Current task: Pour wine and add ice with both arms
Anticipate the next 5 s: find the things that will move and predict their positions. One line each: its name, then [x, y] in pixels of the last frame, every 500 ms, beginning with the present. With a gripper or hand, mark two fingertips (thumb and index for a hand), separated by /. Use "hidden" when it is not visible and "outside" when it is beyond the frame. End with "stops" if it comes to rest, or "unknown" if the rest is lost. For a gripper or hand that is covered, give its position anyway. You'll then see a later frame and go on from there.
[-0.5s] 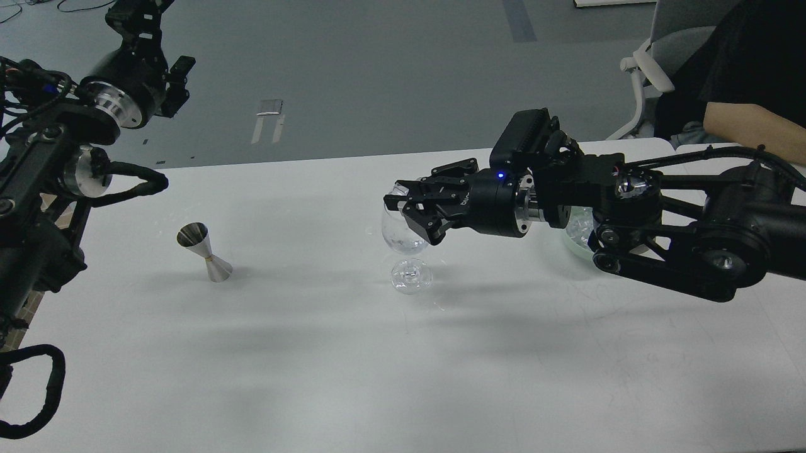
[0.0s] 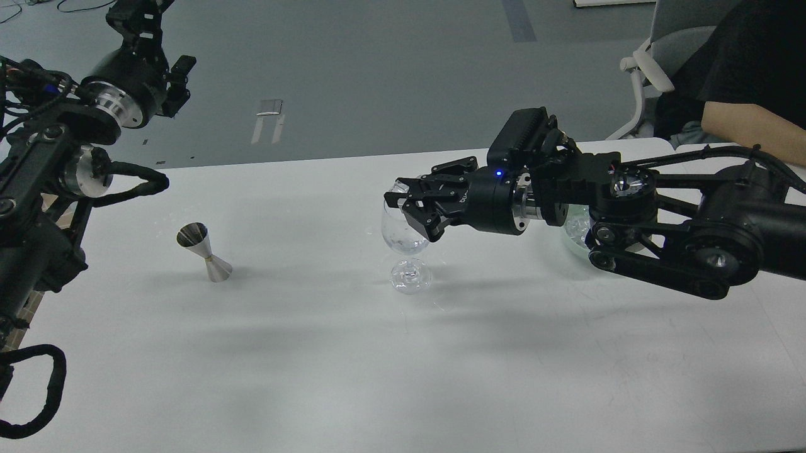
clear ice cube: [399, 190] [399, 191] [398, 192] [400, 200] [403, 217] [407, 235] stops
left robot hand: [191, 59]/[171, 1] [191, 59]/[171, 1] [191, 59]/[171, 1] [192, 59]/[172, 1] [194, 59]/[174, 1] [195, 59]/[176, 1] [193, 59]/[175, 1] [193, 56]/[168, 0] [200, 36]/[164, 0] [221, 32]/[177, 0] [272, 39]/[216, 0]
right robot hand: [388, 198]/[401, 181] [387, 199]/[401, 182] [387, 200]/[401, 183] [387, 201]/[400, 184] [387, 204]/[403, 184] [387, 207]/[406, 184] [388, 159]/[421, 137] outside outside outside outside
robot's left gripper: outside/[187, 52] outside/[187, 52] outside/[187, 52] outside/[189, 53] outside/[189, 52] outside/[192, 53] outside/[189, 52] outside/[189, 50] outside/[202, 32] outside/[223, 32] outside/[270, 33]
robot's right gripper: [390, 205]/[399, 193] [388, 211]/[403, 192] [386, 219]/[413, 186] [388, 208]/[401, 192] [397, 209]/[401, 203] [389, 215]/[409, 192] [383, 200]/[418, 164] outside/[500, 6] outside outside outside

